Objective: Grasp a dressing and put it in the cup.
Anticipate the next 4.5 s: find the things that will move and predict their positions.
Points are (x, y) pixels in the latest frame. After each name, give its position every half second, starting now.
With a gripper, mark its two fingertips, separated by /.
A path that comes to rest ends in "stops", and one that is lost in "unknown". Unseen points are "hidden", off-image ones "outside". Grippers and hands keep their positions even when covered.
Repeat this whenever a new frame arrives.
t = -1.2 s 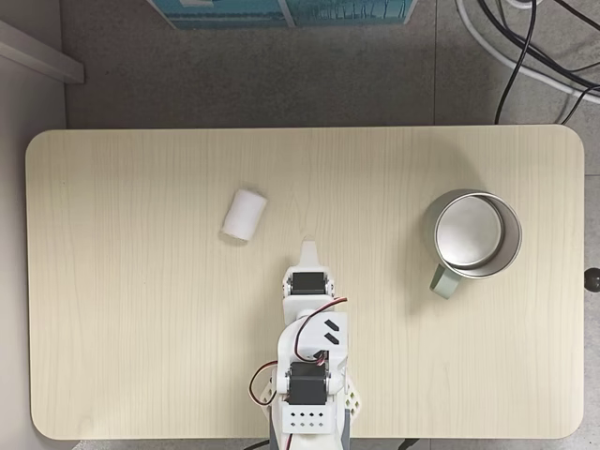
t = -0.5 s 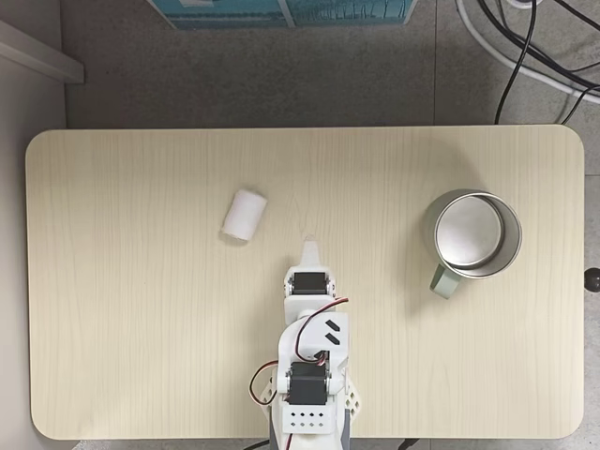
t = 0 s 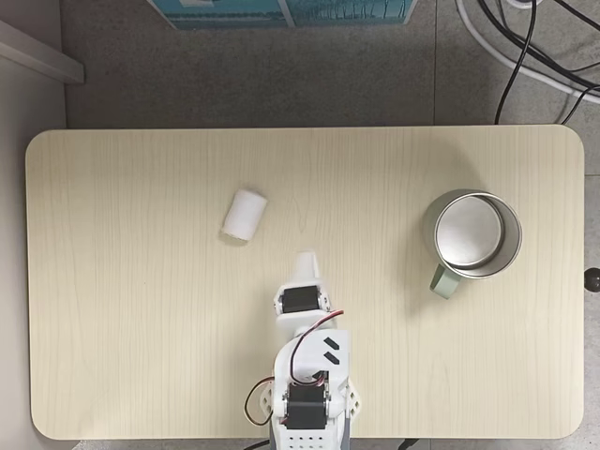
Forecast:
white gauze roll: (244, 215) (244, 215) (244, 215) hidden hidden (317, 222) (414, 230) (470, 235) (465, 235) (461, 234)
white robot gripper: (309, 252)/(304, 252) (274, 240)/(277, 239) (232, 222)/(272, 233) (230, 215)/(265, 229) (232, 215)/(256, 223) (325, 226)/(307, 210) (414, 235)/(414, 217) (468, 241)/(482, 217) (467, 242)/(492, 205) (467, 244)/(500, 196)

